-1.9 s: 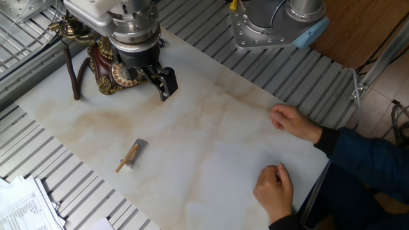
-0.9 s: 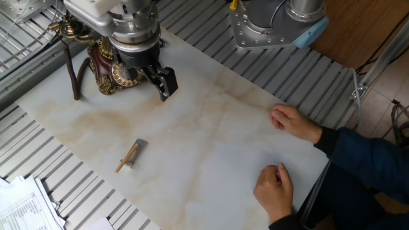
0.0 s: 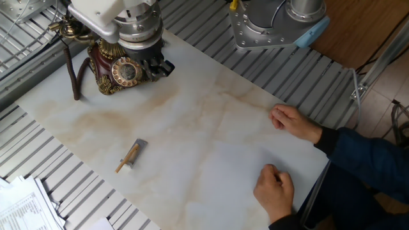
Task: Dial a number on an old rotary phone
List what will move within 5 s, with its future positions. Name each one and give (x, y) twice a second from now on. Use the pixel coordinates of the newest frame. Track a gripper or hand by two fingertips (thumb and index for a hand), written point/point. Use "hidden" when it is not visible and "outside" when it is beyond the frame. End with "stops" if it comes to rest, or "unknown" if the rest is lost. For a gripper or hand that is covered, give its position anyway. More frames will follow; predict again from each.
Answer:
gripper: (154, 74)/(153, 73) (150, 80)/(149, 79) (148, 91)/(142, 88) (131, 104)/(129, 103) (133, 119)/(132, 118) (137, 121)/(137, 121) (134, 120)/(133, 119) (122, 117)/(121, 116) (136, 119)/(129, 115) (134, 124)/(122, 118) (127, 137)/(115, 131)

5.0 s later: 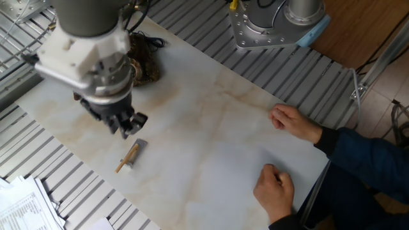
wooden stick: (127, 158) (127, 158) (127, 158) (127, 158) (127, 158) (127, 158) (128, 158) (128, 157) (128, 156) (126, 151) (121, 143)
gripper: (128, 135)/(115, 130) (121, 149)/(109, 145) (122, 160)/(110, 156) (125, 168)/(114, 164) (126, 169)/(115, 165) (127, 170)/(116, 166) (127, 172)/(117, 167) (128, 168)/(118, 163) (127, 168)/(119, 164) (123, 165)/(122, 165) (118, 155)/(118, 155)

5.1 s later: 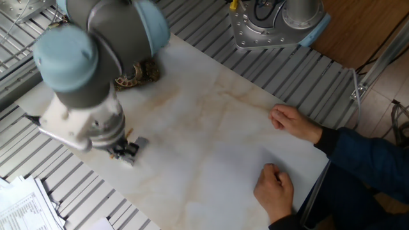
wooden stick: (121, 143) (117, 118) (122, 102) (121, 105) (119, 100) (118, 95) (114, 92) (107, 90) (103, 88) (102, 85) (104, 79)
hand on the left: (278, 173)/(275, 171) (282, 171)/(277, 169) (299, 169)/(287, 162) (281, 140)/(277, 137) (279, 142)/(274, 139) (276, 145)/(270, 142) stops
hand on the right: (272, 112)/(270, 115) (267, 117)/(267, 115) (259, 118)/(261, 114) (207, 74)/(204, 65) (176, 63)/(173, 52) (145, 51)/(142, 38) (133, 47)/(129, 32) (133, 47)/(126, 31) stops
gripper: (117, 154)/(116, 153) (114, 131)/(114, 131) (127, 111)/(126, 110) (124, 117)/(123, 117) (117, 109)/(117, 109) (121, 103)/(120, 103) (117, 99)/(116, 99) (110, 97)/(110, 97) (104, 99)/(103, 98) (102, 94)/(102, 94) (106, 87)/(105, 87)

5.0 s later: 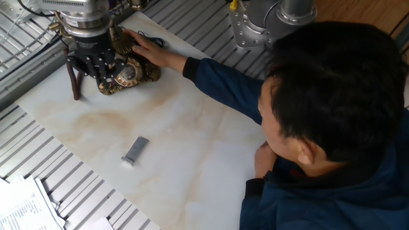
wooden stick: (104, 79) (100, 76) (99, 75) (100, 74) (104, 73) (109, 72) (112, 71) stops
gripper: (106, 87)/(105, 87) (102, 84)/(101, 84) (97, 82)/(96, 82) (103, 80)/(102, 80) (109, 78)/(108, 78) (111, 80)/(110, 80) (114, 81)/(113, 81) stops

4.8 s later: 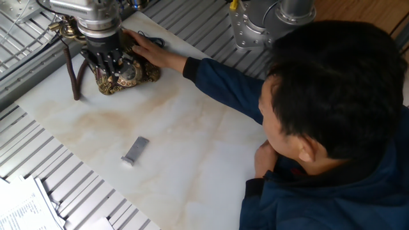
hand on the left: (276, 145)/(270, 142) (276, 145)/(270, 142) (276, 145)/(270, 142) (276, 145)/(270, 142) (276, 145)/(270, 142) (276, 145)/(270, 142) (277, 145)/(270, 141) (277, 144)/(270, 141) (277, 144)/(270, 141) (272, 141)/(261, 130) (263, 133)/(231, 127)
gripper: (115, 80)/(114, 80) (113, 77)/(113, 77) (113, 76)/(113, 75) (113, 77)/(112, 77) (107, 82)/(106, 81) (104, 84)/(103, 84) (106, 83)/(105, 83) (107, 81)/(106, 81) (107, 80)/(106, 80) (109, 78)/(109, 78) (112, 77)/(111, 76)

